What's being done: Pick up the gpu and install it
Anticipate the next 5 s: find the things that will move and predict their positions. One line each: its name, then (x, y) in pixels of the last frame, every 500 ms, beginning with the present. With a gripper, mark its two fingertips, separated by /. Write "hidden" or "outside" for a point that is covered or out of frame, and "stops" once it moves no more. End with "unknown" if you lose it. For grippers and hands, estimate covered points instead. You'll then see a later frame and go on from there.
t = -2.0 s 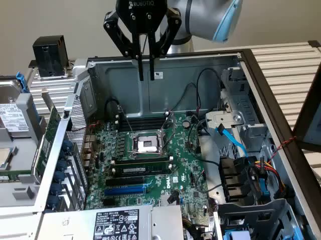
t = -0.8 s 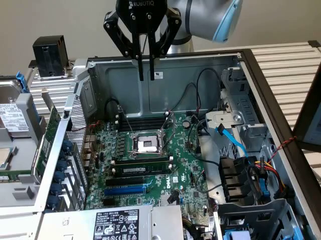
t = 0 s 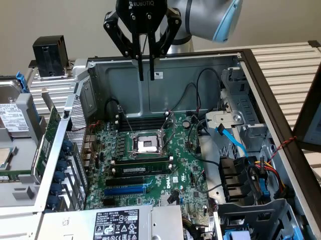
black two-finger robot gripper: (141, 80)/(152, 80) (133, 81)/(144, 81) (124, 82)/(134, 82) (112, 83)/(122, 83) (100, 84)/(111, 83) (88, 85)/(99, 84) (76, 86)/(87, 85) (64, 87)/(75, 86) (52, 88)/(62, 87) (40, 89)/(50, 88) (28, 90)/(38, 89)

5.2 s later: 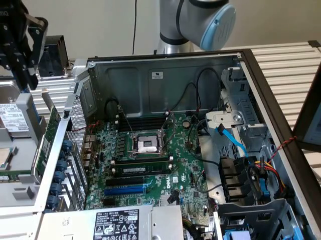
black two-finger robot gripper: (23, 90)/(34, 89) (15, 89)/(26, 88) (9, 88)/(20, 87) (7, 88)/(18, 87) (7, 88)/(18, 87) (7, 87)/(18, 86) (8, 86)/(18, 85) (8, 86)/(17, 85) (8, 87)/(16, 86) (6, 89)/(19, 88) (5, 91)/(21, 89)

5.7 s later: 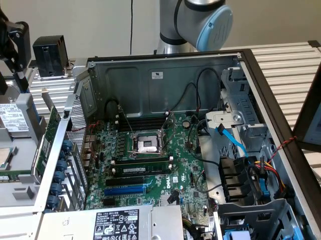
black two-finger robot gripper: (3, 94)/(24, 92) (1, 98)/(22, 95) (1, 102)/(22, 99) (2, 107)/(23, 104) (4, 110)/(25, 107) (6, 113)/(27, 109) (8, 116)/(29, 112) (11, 118)/(31, 114) (12, 122)/(33, 119) (14, 127)/(35, 123) (16, 131)/(36, 128)

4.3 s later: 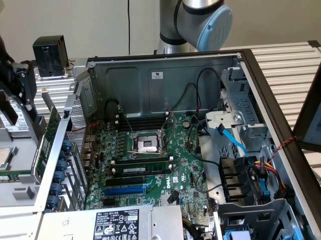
black two-finger robot gripper: (14, 125)/(34, 121) (15, 129)/(36, 126) (18, 133)/(37, 130) (20, 136)/(39, 133) (22, 138)/(41, 135) (24, 140)/(43, 137) (25, 142)/(43, 138) (25, 144)/(43, 140) (26, 145)/(44, 142) (28, 147)/(45, 144) (30, 149)/(47, 146)

